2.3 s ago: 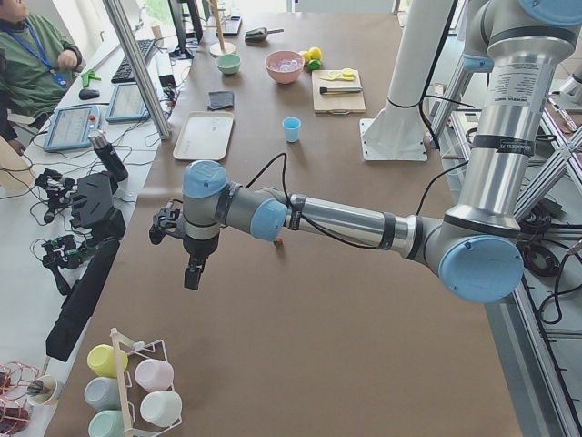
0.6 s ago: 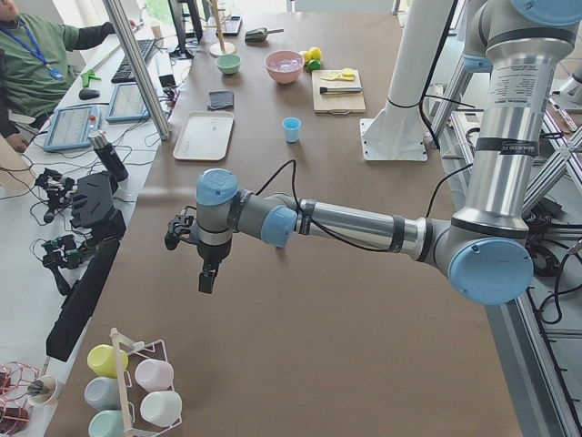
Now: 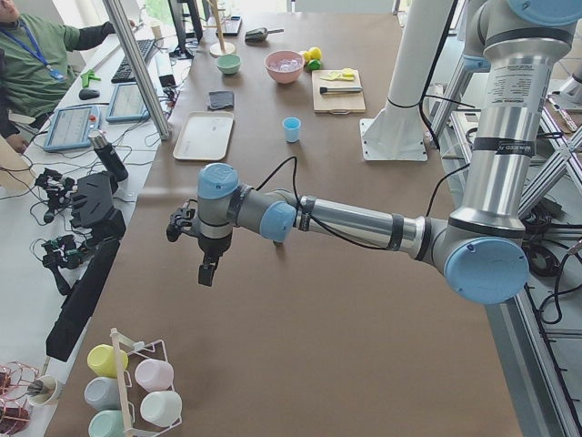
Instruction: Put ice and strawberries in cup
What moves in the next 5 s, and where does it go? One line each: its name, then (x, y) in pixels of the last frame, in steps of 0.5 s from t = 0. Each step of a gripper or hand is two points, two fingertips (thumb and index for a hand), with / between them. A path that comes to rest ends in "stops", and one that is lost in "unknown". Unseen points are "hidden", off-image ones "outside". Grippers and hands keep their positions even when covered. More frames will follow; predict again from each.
robot's right gripper: outside outside outside outside outside outside outside (278, 3)/outside (268, 26)/(267, 19) (272, 51)/(273, 43) (278, 57)/(279, 49)

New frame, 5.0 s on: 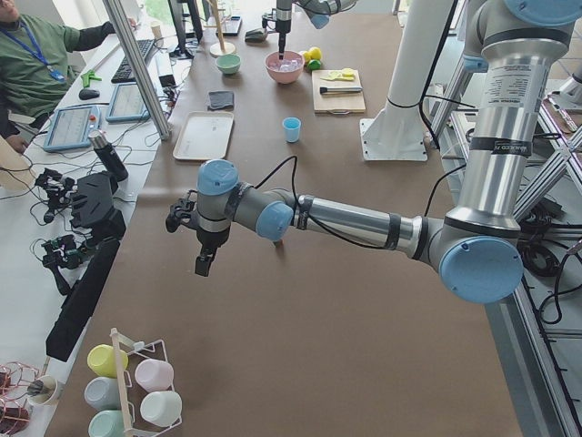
hand on the right: (131, 24)/(136, 22) (130, 24)/(136, 22) (130, 25)/(135, 23) (130, 25)/(135, 23) (130, 25)/(135, 23) (130, 25)/(135, 23) (130, 25)/(135, 23) (130, 25)/(135, 23) (127, 25)/(133, 23) (122, 26)/(128, 23) (118, 26)/(124, 23)

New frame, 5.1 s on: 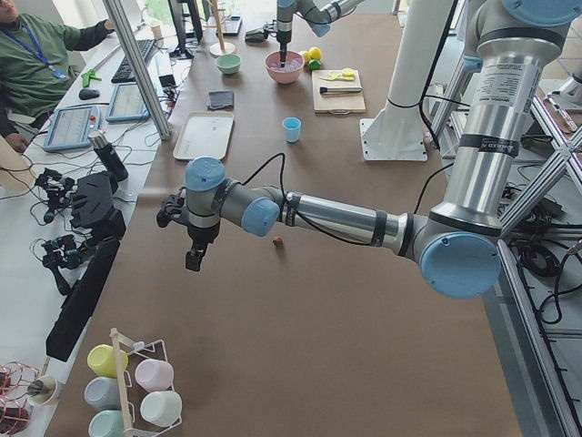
clear ice cube: (285, 66) (285, 66) (285, 66) (284, 66) (282, 62) (280, 71) (279, 81) (282, 95) (289, 112) (290, 117) (292, 122)
hand on the left: (28, 142)/(25, 149) (33, 134)/(31, 141) (37, 125)/(37, 132) (41, 118)/(42, 125) stops
hand on the right: (116, 26)/(123, 23) (92, 22)/(94, 18) (67, 17)/(66, 13) (46, 13)/(41, 8) (42, 12)/(34, 5) stops
robot's right gripper: (280, 65)/(280, 58) (281, 67)/(281, 60) (282, 67)/(282, 62) (281, 66)/(281, 61) (279, 61)/(278, 56) (273, 61)/(273, 56) (271, 74)/(271, 70) (279, 96)/(279, 92) (289, 117)/(289, 112) (292, 125)/(291, 120) (288, 123)/(288, 118)

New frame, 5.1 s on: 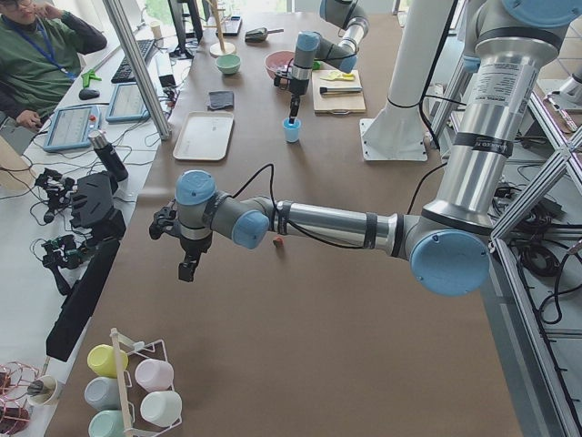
robot's left gripper: (190, 280)/(203, 254) (187, 277)/(201, 251) (183, 263)/(194, 237) (187, 250)/(196, 225) (188, 249)/(197, 224) (188, 248)/(197, 222) (188, 247)/(197, 222) stops
robot's right gripper: (288, 123)/(288, 118) (288, 123)/(289, 114) (285, 109)/(288, 99) (281, 92)/(283, 82) (276, 75)/(276, 65) (276, 63)/(273, 53) (277, 63)/(272, 52) (278, 66)/(272, 55) (281, 69)/(274, 59) stops

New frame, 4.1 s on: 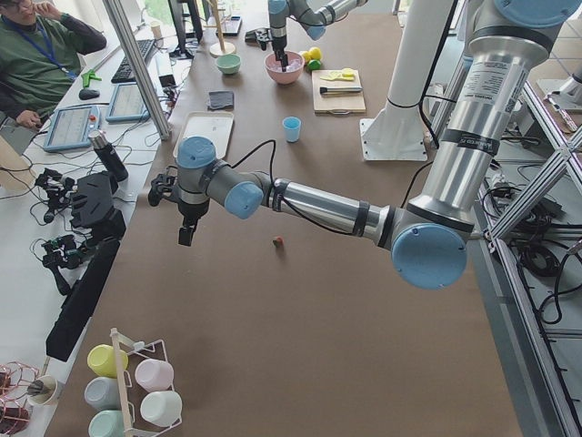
clear ice cube: (286, 69) (286, 69) (286, 69) (285, 69) (282, 64) (279, 60) (279, 62) (286, 78) (292, 94) (297, 108) (296, 117)
robot's right gripper: (281, 70)/(275, 59) (283, 70)/(277, 59) (283, 70)/(278, 61) (282, 70)/(280, 66) (281, 69)/(280, 67) (277, 62)/(275, 59) (272, 57)/(271, 55) (273, 68)/(272, 66) (288, 92)/(287, 90) (294, 109)/(293, 106) (292, 118)/(292, 116)

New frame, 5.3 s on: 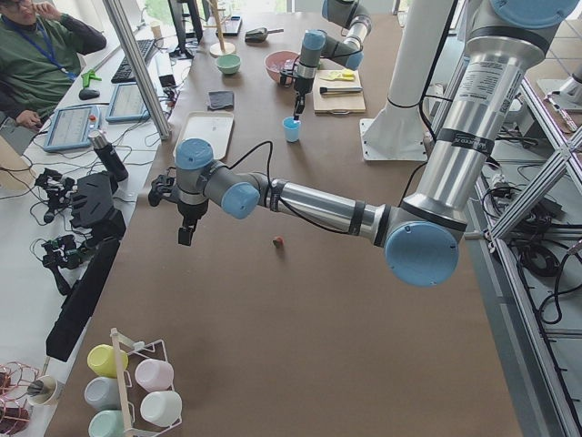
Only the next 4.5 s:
robot's left gripper: (187, 245)/(197, 220) (188, 245)/(198, 221) (197, 241)/(205, 217) (236, 237)/(240, 211) (259, 233)/(261, 210) (268, 243)/(269, 221) (273, 248)/(274, 227) (274, 250)/(275, 229) (276, 249)/(277, 234) (276, 243)/(277, 235)
robot's right gripper: (293, 120)/(292, 117) (293, 120)/(292, 112) (287, 103)/(287, 94) (275, 77)/(276, 69) (271, 63)/(272, 55) stops

